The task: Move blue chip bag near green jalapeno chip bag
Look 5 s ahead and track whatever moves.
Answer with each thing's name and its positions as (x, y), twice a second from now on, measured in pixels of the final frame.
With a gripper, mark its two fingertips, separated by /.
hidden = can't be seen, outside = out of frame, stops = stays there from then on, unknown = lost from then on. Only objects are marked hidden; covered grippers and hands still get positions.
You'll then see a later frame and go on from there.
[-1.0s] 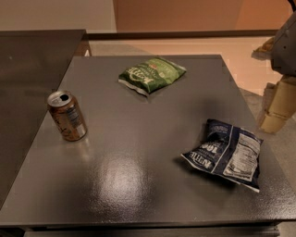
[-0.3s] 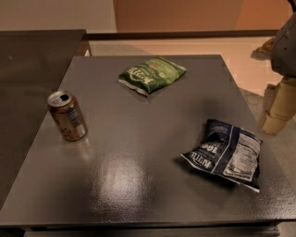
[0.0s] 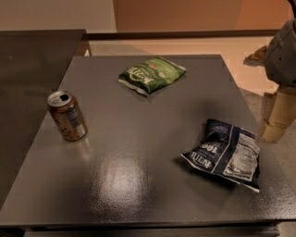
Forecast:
blue chip bag: (228, 154) (228, 154) (228, 154) (228, 156) (227, 155) (222, 149) (216, 136) (208, 118) (196, 91) (188, 77) (183, 74)
robot gripper: (244, 62)/(259, 140) (229, 80)/(257, 156) (214, 98)/(256, 172) (208, 112)/(255, 178) (206, 122)/(250, 178) (208, 124)/(238, 164) (208, 113)/(230, 147) (204, 97)/(221, 126) (194, 71)/(207, 100) (185, 56)/(198, 83) (179, 55)/(191, 78)

